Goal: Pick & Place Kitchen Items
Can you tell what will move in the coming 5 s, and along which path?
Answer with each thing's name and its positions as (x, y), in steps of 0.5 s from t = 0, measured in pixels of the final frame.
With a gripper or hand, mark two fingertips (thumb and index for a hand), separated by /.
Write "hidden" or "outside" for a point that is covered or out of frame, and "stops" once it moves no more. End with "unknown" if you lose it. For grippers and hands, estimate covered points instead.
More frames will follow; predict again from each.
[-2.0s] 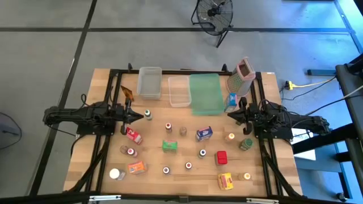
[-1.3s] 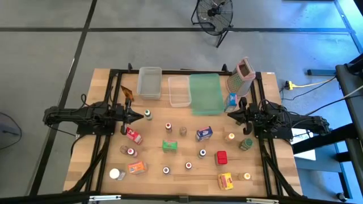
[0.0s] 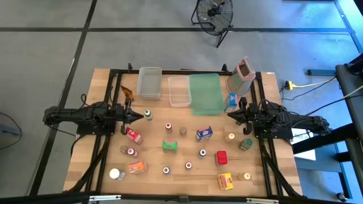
robot's left gripper: (144, 116)/(144, 117) (144, 109)/(144, 109) (143, 108)/(143, 108) (139, 102)/(139, 105) (138, 98)/(139, 106) (131, 94)/(132, 102) (127, 83)/(128, 90) (127, 80)/(128, 86) (128, 85)/(128, 91) stops
robot's right gripper: (228, 115)/(227, 114) (228, 115)/(228, 114) (228, 114)/(228, 114) (230, 113)/(230, 113) (233, 111)/(232, 105) (237, 115)/(235, 106) (234, 114)/(233, 105) (233, 115)/(232, 107) (231, 116)/(230, 108) stops

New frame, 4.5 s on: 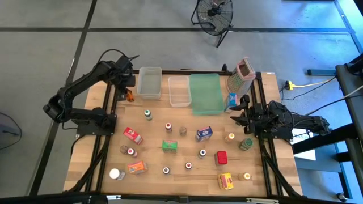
orange snack pouch: (128, 94) (128, 94) (128, 94) (129, 93) (129, 80) (139, 70) (146, 68) (148, 70) (147, 71) stops
hand on the left: outside outside outside outside outside (98, 202)/(95, 196) (106, 196)/(102, 189) (112, 192)/(107, 183) (115, 189)/(109, 180) stops
robot's left gripper: (127, 86)/(127, 92) (129, 87)/(129, 93) (129, 88)/(129, 93) (127, 91)/(127, 91) (122, 80)/(122, 80) (137, 66)/(137, 66) (146, 67)/(146, 67) (148, 68)/(148, 68) stops

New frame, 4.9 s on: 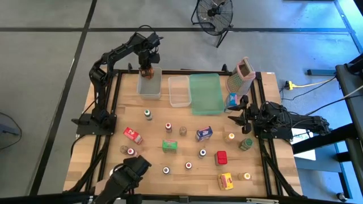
hand on the left: (115, 189)/(109, 179) (115, 189)/(109, 179) (115, 189)/(109, 180) (114, 189)/(108, 180) (114, 188)/(110, 176) (115, 188)/(110, 174) (116, 188)/(112, 172) (117, 192)/(115, 178) outside outside outside
robot's left gripper: (147, 70)/(147, 70) (148, 70)/(148, 70) (146, 73)/(146, 73) (144, 72)/(144, 72) (145, 70)/(145, 71) (145, 69)/(145, 72) (145, 67)/(146, 72) (145, 65)/(146, 70) (149, 62)/(150, 67) (144, 70)/(145, 75) (142, 80)/(143, 86)

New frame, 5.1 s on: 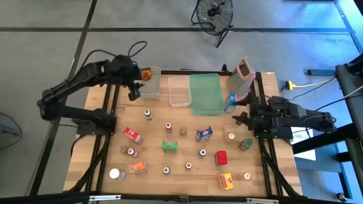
light blue milk carton: (230, 103) (230, 103) (230, 103) (230, 103) (230, 103) (230, 103) (230, 103) (230, 99) (230, 95) (223, 84) (217, 79)
robot's left gripper: (142, 80)/(144, 85) (149, 83)/(151, 88) (151, 87)/(153, 92) stops
robot's right gripper: (231, 115)/(233, 102) (230, 99)/(238, 92) (225, 100)/(232, 94) (226, 99)/(236, 95) (226, 102)/(237, 97) (226, 101)/(238, 97) (227, 101)/(236, 98) (229, 101)/(234, 99) (231, 96)/(234, 95) (225, 82)/(229, 80) (216, 77)/(220, 76)

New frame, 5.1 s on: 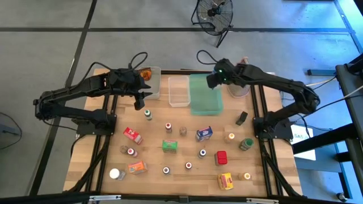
robot's right gripper: (215, 77)/(218, 75) (213, 78)/(216, 77) (214, 77)/(218, 76) (215, 78)/(218, 77) (212, 80)/(216, 79) (212, 79)/(216, 79) (211, 79)/(216, 78) (210, 79)/(216, 78) (210, 80)/(216, 79) stops

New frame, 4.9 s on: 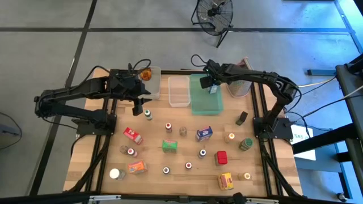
robot's left gripper: (151, 94)/(152, 100) (151, 94)/(152, 100) (151, 94)/(152, 100) (151, 93)/(152, 99) (151, 93)/(152, 99) (151, 92)/(152, 97) (154, 94)/(155, 99) (158, 92)/(159, 97) stops
robot's right gripper: (209, 82)/(215, 80) (208, 82)/(215, 80) (210, 78)/(217, 76) (211, 81)/(217, 76) (221, 107)/(225, 100) (230, 125)/(231, 117) (233, 134)/(236, 126) (232, 137)/(235, 129) (230, 139)/(232, 131) stops

